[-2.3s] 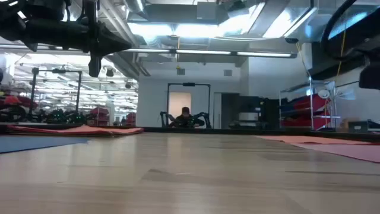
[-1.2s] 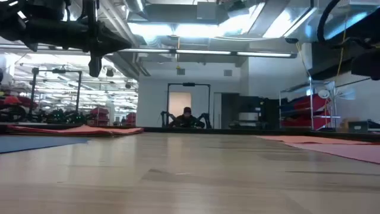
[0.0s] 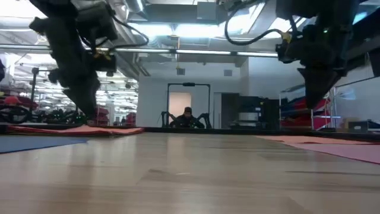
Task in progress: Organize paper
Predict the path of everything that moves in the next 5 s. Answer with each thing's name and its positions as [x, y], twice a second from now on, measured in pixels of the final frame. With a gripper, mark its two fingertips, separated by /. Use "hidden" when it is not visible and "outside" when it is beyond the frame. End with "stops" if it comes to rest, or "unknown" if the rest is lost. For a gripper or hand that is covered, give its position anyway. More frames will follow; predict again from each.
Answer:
orange paper sheet: [80, 129] [80, 129] [91, 126] [107, 122] [124, 115] [129, 113] [129, 112] [129, 110] [138, 113] [149, 118] [187, 123]
left gripper: [93, 119]/[96, 117] [96, 134]/[100, 129] [107, 124]/[110, 121] [126, 107]/[128, 105] [150, 91]/[152, 89] [155, 87]/[157, 85] [156, 86]/[158, 85] [161, 82]/[163, 80] [166, 66]/[167, 64] [171, 46]/[171, 45] [173, 35]/[172, 34]
right gripper: [309, 109]/[312, 109] [306, 110]/[309, 109] [304, 109]/[306, 108] [297, 106]/[300, 106] [226, 84]/[227, 87] [180, 87]/[183, 95] [171, 95]/[174, 104] [163, 98]/[164, 101] [176, 95]/[178, 96] [193, 91]/[197, 92] [231, 90]/[236, 90]

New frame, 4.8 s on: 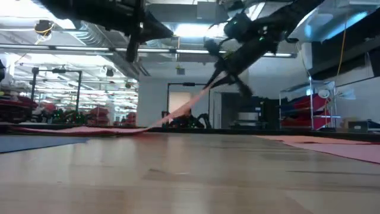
orange paper sheet: [156, 120] [235, 126] [286, 130] [293, 132] [301, 131] [310, 136] [309, 134] [308, 135] stops
left gripper: [173, 34]/[173, 33] [173, 37]/[172, 35] [172, 40]/[171, 38] [172, 40]/[171, 38] [172, 40]/[171, 38] [172, 43]/[171, 40] stops
right gripper: [204, 89]/[208, 89] [272, 93]/[278, 93] [321, 97]/[326, 96] [329, 97]/[334, 96] [334, 100]/[340, 97] [347, 119]/[352, 116] [346, 122]/[350, 118] [346, 122]/[350, 119] [344, 122]/[353, 120] [341, 122]/[355, 120] [332, 121]/[351, 120]

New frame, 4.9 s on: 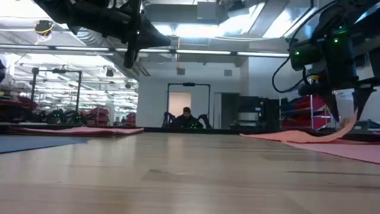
left gripper: [171, 44]/[170, 41] [170, 47]/[169, 44] [169, 50]/[168, 48] [167, 55]/[167, 53] [164, 61]/[165, 58] [163, 62]/[164, 59] [162, 64]/[163, 61] [154, 63]/[154, 59] [141, 59]/[141, 55] [127, 89]/[128, 85] [112, 119]/[115, 116]
right gripper: [338, 122]/[357, 121] [310, 116]/[323, 115] [282, 110]/[288, 109] [265, 118]/[269, 117] [256, 134]/[259, 133] [259, 138]/[261, 137] [254, 133]/[256, 132] [246, 122]/[249, 122] [237, 109]/[240, 108] stops

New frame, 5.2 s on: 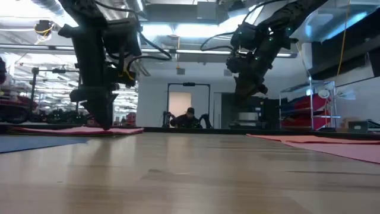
pink paper sheet: [80, 130] [80, 130] [87, 129] [100, 126] [116, 119] [121, 116] [124, 118] [132, 123] [181, 123] [281, 127] [292, 150]
left gripper: [106, 131]/[110, 128] [99, 135]/[103, 132] [105, 130]/[108, 127] [120, 119]/[122, 117] [144, 99]/[147, 97] [151, 94]/[154, 92] [154, 92]/[156, 90] [158, 68]/[160, 66] [163, 27]/[163, 25] [165, 14]/[165, 12] [164, 18]/[163, 16]
right gripper: [236, 107]/[239, 106] [234, 107]/[237, 106] [235, 107]/[238, 106] [237, 108]/[240, 107] [208, 84]/[210, 86] [183, 85]/[184, 93] [168, 97]/[168, 105] [171, 103]/[172, 105] [217, 91]/[219, 92] [310, 81]/[317, 78] outside

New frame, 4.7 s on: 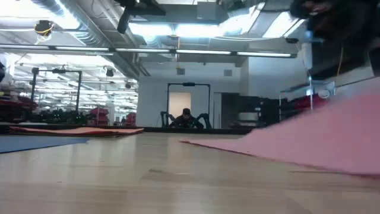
pink paper sheet: [315, 138] [276, 158] [276, 158] [276, 158] [282, 159] [292, 160] [300, 162] [300, 162] [317, 163] [328, 163] [328, 163]
left gripper: [166, 14]/[165, 12] [163, 21]/[162, 18] [156, 63]/[157, 61] [149, 105]/[152, 103] [157, 124]/[161, 122] [175, 128]/[179, 126] [187, 130]/[191, 128] [186, 143]/[190, 142] [216, 148]/[221, 147] [230, 149]/[235, 147] [224, 150]/[229, 149]

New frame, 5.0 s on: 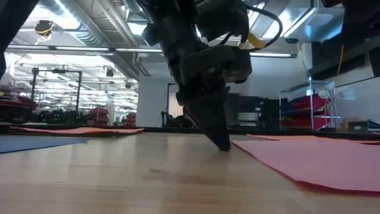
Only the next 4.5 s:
pink paper sheet: [328, 163] [332, 160] [332, 160] [338, 156] [343, 153] [343, 153] [343, 153] [343, 153] [343, 153] [348, 152]
left gripper: [224, 150]/[229, 149] [259, 142]/[263, 140] [258, 146]/[263, 143] [282, 154]/[287, 150] [304, 154]/[309, 151] [290, 145]/[294, 142] [276, 136]/[280, 134] [272, 136]/[275, 135] [270, 139]/[272, 138] [277, 143]/[279, 141]

